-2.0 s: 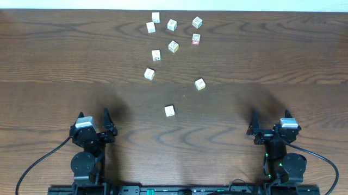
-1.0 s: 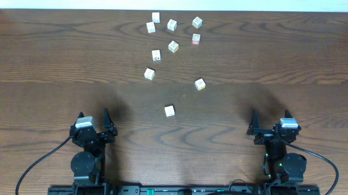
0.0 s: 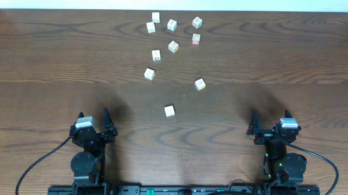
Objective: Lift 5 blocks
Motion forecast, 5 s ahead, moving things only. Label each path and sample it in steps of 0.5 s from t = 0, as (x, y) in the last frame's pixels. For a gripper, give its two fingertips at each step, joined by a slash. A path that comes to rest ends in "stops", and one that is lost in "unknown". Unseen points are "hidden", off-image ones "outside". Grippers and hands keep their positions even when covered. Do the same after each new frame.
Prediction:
robot's right gripper: (254, 110)/(284, 110) (236, 118)/(262, 108) (220, 152)/(235, 124) (220, 138)/(234, 119) (210, 100)/(233, 94) (203, 75)/(227, 68) (191, 83)/(212, 74) (191, 87)/(206, 80) (195, 84)/(202, 80) (196, 86)/(204, 81) (200, 83)/(204, 81)

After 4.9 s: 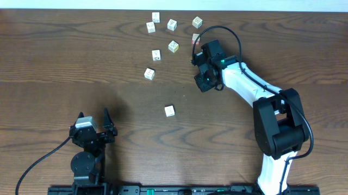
robot's right gripper: (200, 83)/(204, 81) (195, 99)/(200, 98) (188, 110)/(193, 109) (185, 116)/(191, 115) (182, 119)/(194, 116) (179, 112)/(197, 108) (169, 75)/(195, 67) (180, 42)/(203, 39) (183, 37)/(203, 39) (200, 37)/(207, 39) (199, 41)/(203, 42)

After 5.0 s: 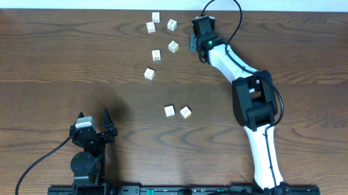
robot's right gripper: (199, 41)/(203, 41) (223, 24)/(230, 24) (214, 96)/(220, 96) (202, 109)/(207, 108) (190, 113)/(196, 112) (191, 119)/(206, 115) (179, 91)/(203, 85) (158, 63)/(179, 53) (177, 52)/(193, 44) (163, 57)/(175, 46) (163, 46)/(176, 36)

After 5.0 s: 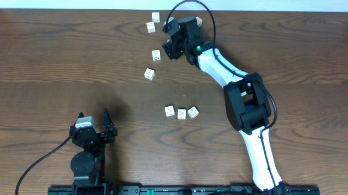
white block with red side: (193, 113) (193, 113) (193, 113) (193, 113) (193, 113) (193, 113) (193, 113) (193, 113) (190, 114) (186, 116) (186, 116)
white picture block: (171, 45) hidden hidden hidden hidden hidden (213, 95) hidden hidden hidden (198, 106)
white picture block: (156, 55) (148, 56) stops
robot's right gripper: (163, 46)/(176, 36) (154, 49)/(166, 42) (166, 44)/(170, 43) (167, 45)/(171, 43) (177, 33)/(182, 31) (207, 54)/(213, 53) (213, 89)/(219, 89) (205, 106)/(211, 105) (196, 109)/(203, 108) (195, 111)/(210, 108) (192, 87)/(208, 84)

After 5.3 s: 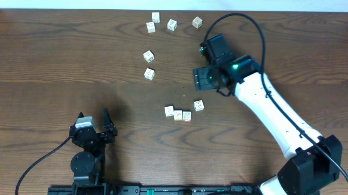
robot's left gripper: (83, 113)/(105, 109) (94, 112)/(116, 111) (104, 86)/(124, 86) (128, 87)/(144, 87) (139, 81)/(157, 84) (137, 67)/(155, 73) (141, 71)/(154, 76) (143, 68)/(153, 72) (144, 72)/(152, 75) (144, 73)/(150, 75) (142, 86)/(149, 88)
robot's right gripper: (198, 80)/(218, 77) (212, 80)/(232, 77) (233, 65)/(256, 67) (235, 71)/(256, 72) (235, 71)/(257, 71) (237, 70)/(259, 70) (237, 69)/(259, 69) stops

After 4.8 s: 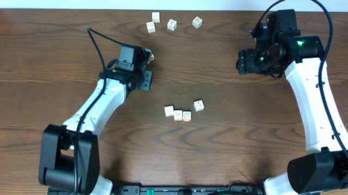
robot's left gripper: (140, 75)/(147, 77) (151, 106)/(158, 107) (151, 109)/(158, 109) (146, 118)/(153, 117) (148, 115)/(155, 114) (151, 113)/(159, 113) (150, 114)/(161, 113) (151, 111)/(162, 110) (143, 109)/(144, 109) (144, 110)/(144, 109) (152, 110)/(153, 110)

